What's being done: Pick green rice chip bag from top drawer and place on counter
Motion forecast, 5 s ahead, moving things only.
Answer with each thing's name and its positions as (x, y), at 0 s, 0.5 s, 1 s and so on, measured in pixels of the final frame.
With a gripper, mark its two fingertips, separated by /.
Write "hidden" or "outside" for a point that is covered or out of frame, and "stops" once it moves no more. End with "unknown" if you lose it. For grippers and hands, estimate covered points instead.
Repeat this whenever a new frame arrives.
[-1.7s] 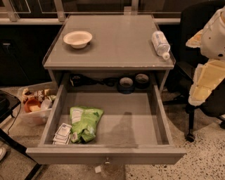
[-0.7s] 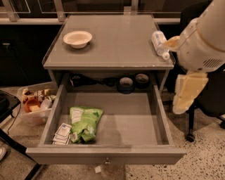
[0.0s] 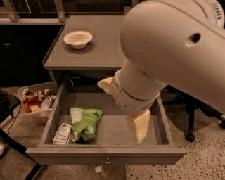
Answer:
robot gripper with yellow fingers: (97, 84)/(139, 142) (96, 83)/(137, 139) (84, 84)/(126, 128) (71, 88)/(114, 119) (67, 96)/(110, 122) (69, 100)/(110, 120) (72, 106)/(111, 120) (66, 111)/(106, 123) (62, 114)/(101, 125) (59, 117)/(98, 128) (58, 120)/(98, 131)

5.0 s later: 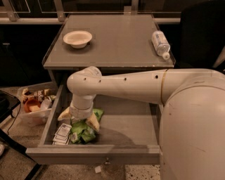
green rice chip bag: (85, 124) (85, 123) (84, 123) (85, 120) (91, 112) (97, 99) (101, 79) (104, 57) (110, 47) (117, 42) (122, 34)
robot gripper with yellow fingers: (58, 120)/(98, 131) (64, 121)/(95, 131) (70, 123)/(91, 130) (75, 121)/(90, 127) (81, 114)/(96, 120) (86, 101)/(103, 107) (89, 79)/(106, 86) (92, 57)/(109, 64) (99, 46)/(115, 54) (108, 39)/(122, 49) (115, 30)/(126, 42)

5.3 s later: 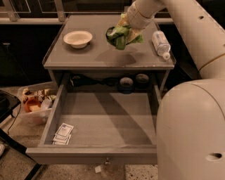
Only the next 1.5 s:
green rice chip bag: (124, 34) (124, 38) (124, 41) (122, 49)
robot gripper with yellow fingers: (116, 30)/(127, 43) (116, 34)/(126, 47) (116, 37)/(125, 50) (115, 39)/(124, 55)

